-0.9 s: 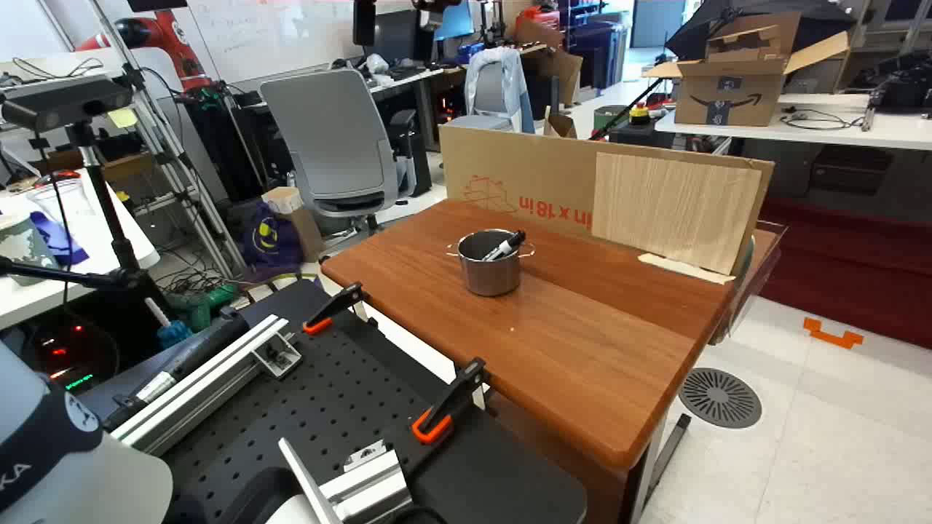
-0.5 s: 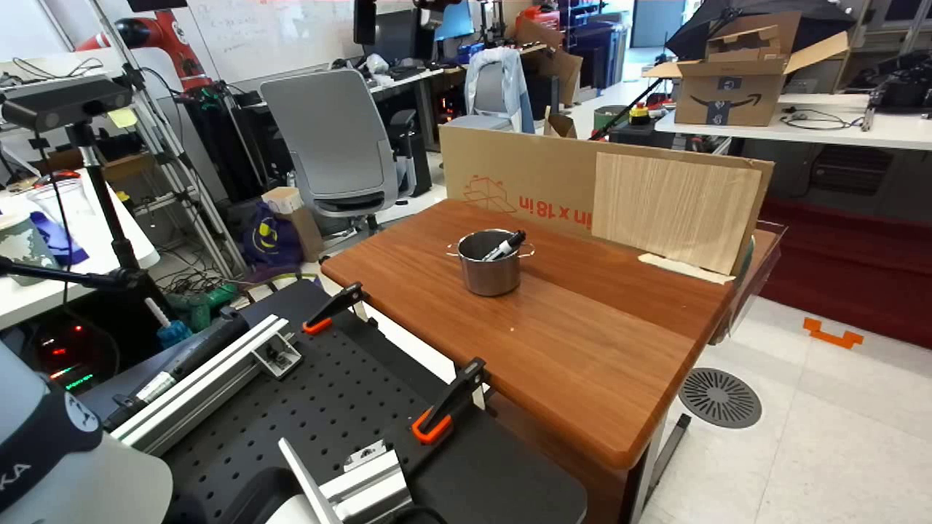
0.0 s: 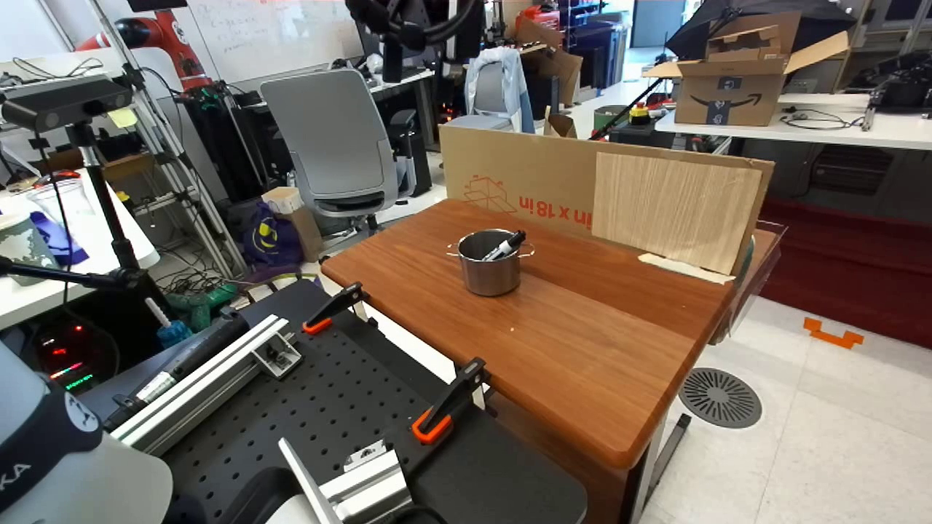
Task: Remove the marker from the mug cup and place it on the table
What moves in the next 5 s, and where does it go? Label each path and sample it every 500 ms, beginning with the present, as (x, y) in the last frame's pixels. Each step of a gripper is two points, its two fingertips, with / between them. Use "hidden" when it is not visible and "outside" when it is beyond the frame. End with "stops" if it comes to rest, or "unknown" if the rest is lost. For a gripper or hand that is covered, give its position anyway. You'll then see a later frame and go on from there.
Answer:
black and white marker: (498, 253) (498, 253) (498, 253) (498, 253) (498, 253) (498, 253) (500, 254) (504, 248) (498, 221) (484, 179) (479, 172)
gripper: (441, 104)/(395, 86) (478, 157)/(444, 127) (506, 206)/(480, 173) (522, 243)/(501, 211) (529, 251)/(510, 220) (528, 253)/(511, 225) (526, 253)/(518, 242) (528, 244)/(524, 238) (532, 213)/(527, 207) (520, 158)/(516, 151) (510, 161)/(508, 153)

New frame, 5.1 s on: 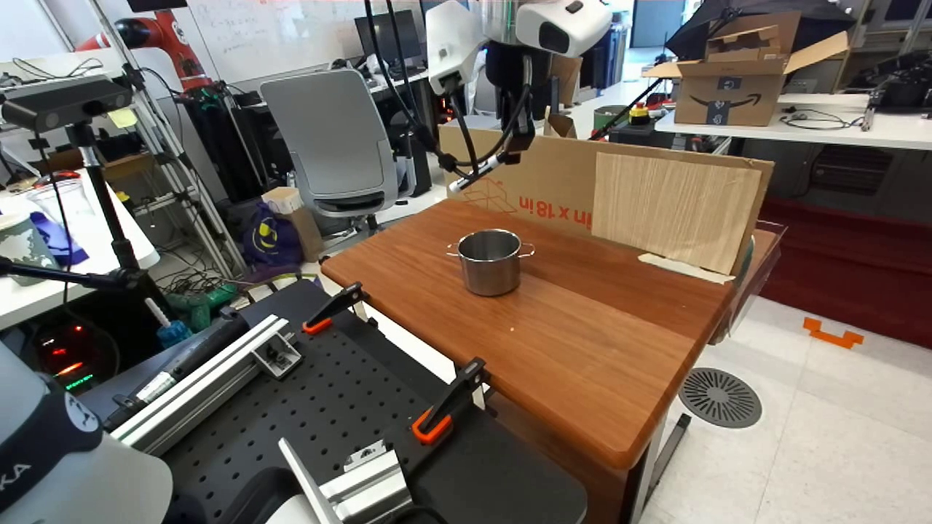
black and white marker: (479, 172) (501, 185) (517, 206) (534, 224) (549, 238) (554, 247) stops
gripper: (512, 164)/(509, 155) (529, 183)/(529, 175) (542, 206)/(543, 199) (560, 227)/(561, 219) (575, 245)/(576, 238) (581, 261)/(582, 254) (580, 266)/(584, 249) (578, 270)/(586, 242) (579, 268)/(586, 240) (575, 245)/(581, 217) (560, 201)/(563, 172)

